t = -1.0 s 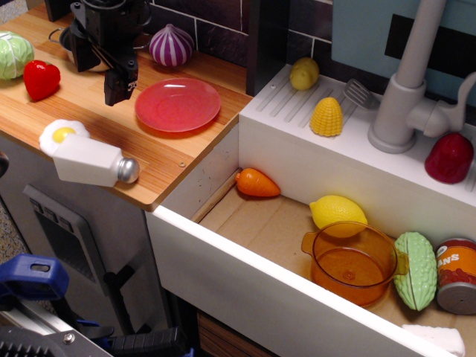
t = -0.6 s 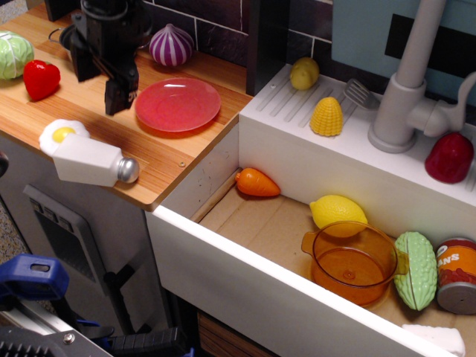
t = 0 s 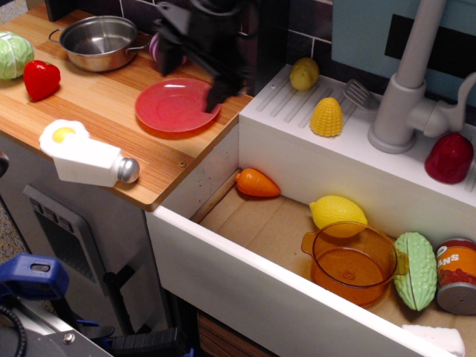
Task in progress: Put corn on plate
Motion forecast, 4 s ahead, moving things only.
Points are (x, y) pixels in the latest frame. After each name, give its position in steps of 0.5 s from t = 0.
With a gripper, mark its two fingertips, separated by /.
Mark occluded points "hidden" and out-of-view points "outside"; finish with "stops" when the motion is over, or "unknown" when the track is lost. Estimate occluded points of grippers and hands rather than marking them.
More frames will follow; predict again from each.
yellow toy corn: (326, 117) (326, 117) (326, 117) (325, 116) (323, 115) (319, 112) (304, 105) (273, 95) (179, 70)
black robot gripper: (165, 74)/(209, 111) (252, 86)/(295, 123) (291, 106)/(335, 139) (288, 113)/(331, 144) (289, 112)/(329, 140) (296, 107)/(335, 132) (285, 101)/(320, 125) (258, 91)/(288, 114) (167, 64)/(193, 89)

